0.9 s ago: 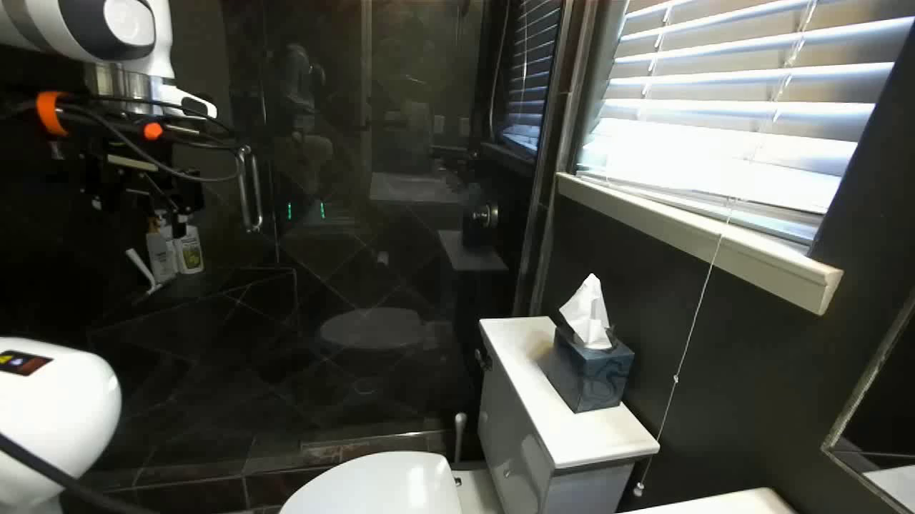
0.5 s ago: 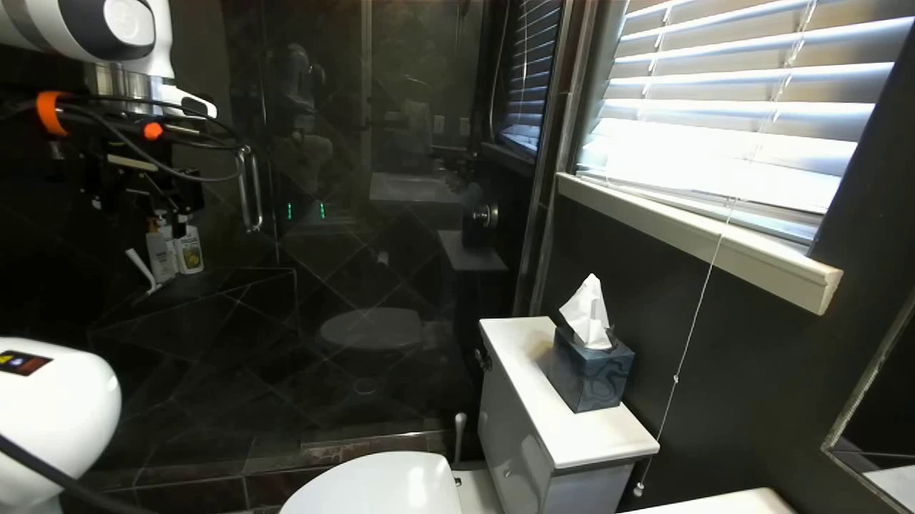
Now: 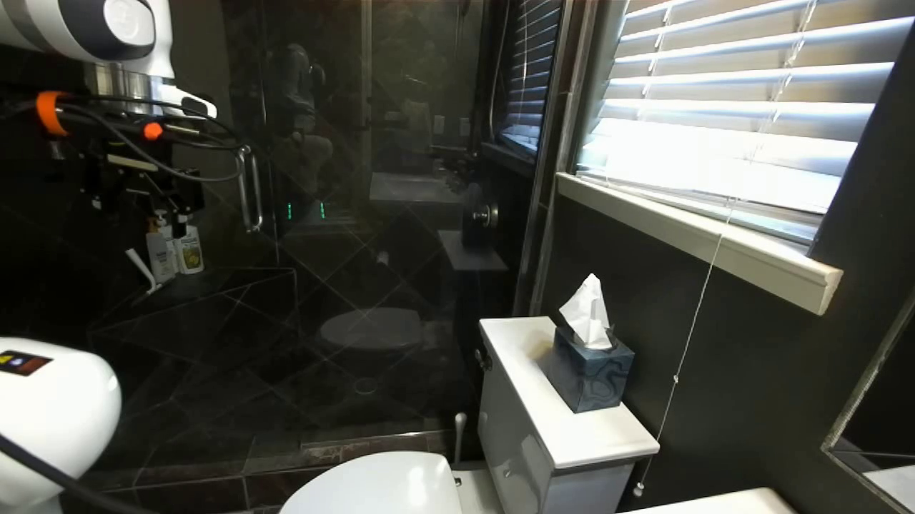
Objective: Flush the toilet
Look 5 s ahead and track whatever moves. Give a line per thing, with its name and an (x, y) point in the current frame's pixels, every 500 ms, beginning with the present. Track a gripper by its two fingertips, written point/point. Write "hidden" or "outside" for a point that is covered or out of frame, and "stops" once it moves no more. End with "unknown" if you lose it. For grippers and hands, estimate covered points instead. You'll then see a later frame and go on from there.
gripper: (185, 235)/(123, 227) (265, 241)/(222, 230) (360, 290)/(333, 275) (414, 301)/(407, 294) (435, 312)/(435, 312) (432, 316)/(432, 316) (443, 324)/(443, 324) (463, 338)/(463, 338) (475, 345)/(475, 345) stops

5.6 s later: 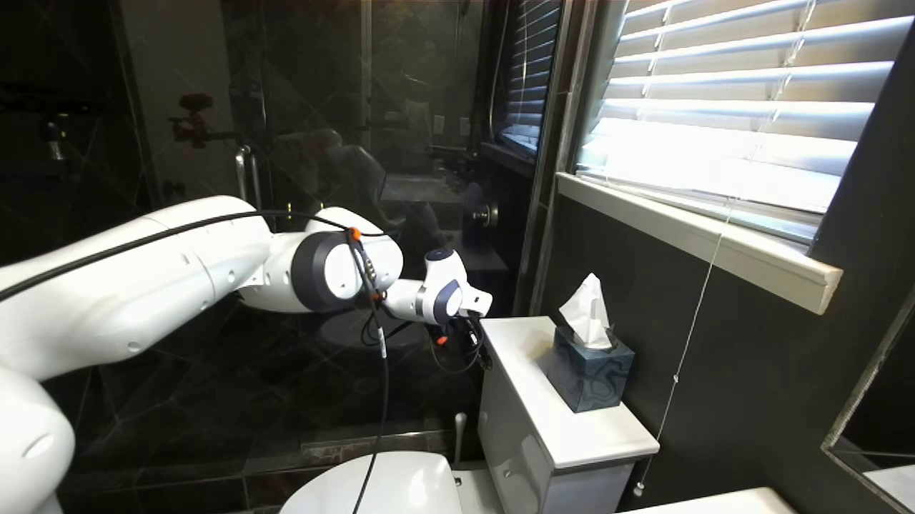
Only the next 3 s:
gripper: (480, 347)/(480, 347) (480, 353)/(480, 353) (480, 359)/(480, 359) (474, 337)/(474, 337) (459, 326)/(459, 326) (471, 336)/(458, 331) (471, 331)/(439, 328)

